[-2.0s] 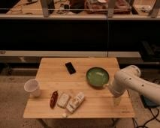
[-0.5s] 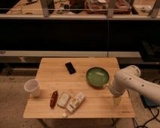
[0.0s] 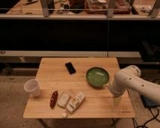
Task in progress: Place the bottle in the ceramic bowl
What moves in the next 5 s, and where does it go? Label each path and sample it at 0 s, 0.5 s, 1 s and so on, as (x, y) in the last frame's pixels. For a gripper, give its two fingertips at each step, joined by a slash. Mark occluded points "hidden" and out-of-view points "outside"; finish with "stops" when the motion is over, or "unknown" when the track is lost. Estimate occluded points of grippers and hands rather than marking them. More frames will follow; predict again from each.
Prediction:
robot's right gripper: (114, 104)/(103, 87) (114, 104)/(103, 87) (112, 103)/(103, 86) (108, 102)/(103, 84) (104, 104)/(100, 85) (97, 106)/(96, 88) (97, 107)/(97, 89) (94, 108)/(93, 90) (88, 109)/(86, 91) (83, 106)/(82, 88) (81, 106)/(80, 88)

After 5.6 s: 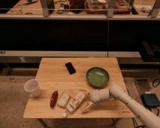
plastic bottle with white label: (75, 104) (75, 105) (75, 107) (80, 108) (89, 105) (94, 101) (94, 94) (95, 86) (96, 78) (99, 75) (100, 73)
robot's right gripper: (81, 108)/(79, 90) (79, 102)/(79, 96) (81, 99)/(80, 98) (88, 100)/(88, 99) (98, 99)/(98, 98) (104, 96)/(104, 95) (103, 91)/(104, 90) (103, 83)/(103, 82) (105, 77)/(105, 76) (108, 74)/(109, 72) (106, 77)/(110, 68)

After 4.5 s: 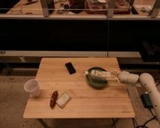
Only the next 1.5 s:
robot's right gripper: (108, 74)/(109, 72) (106, 77)/(110, 68) (106, 79)/(111, 67) (106, 79)/(111, 67)

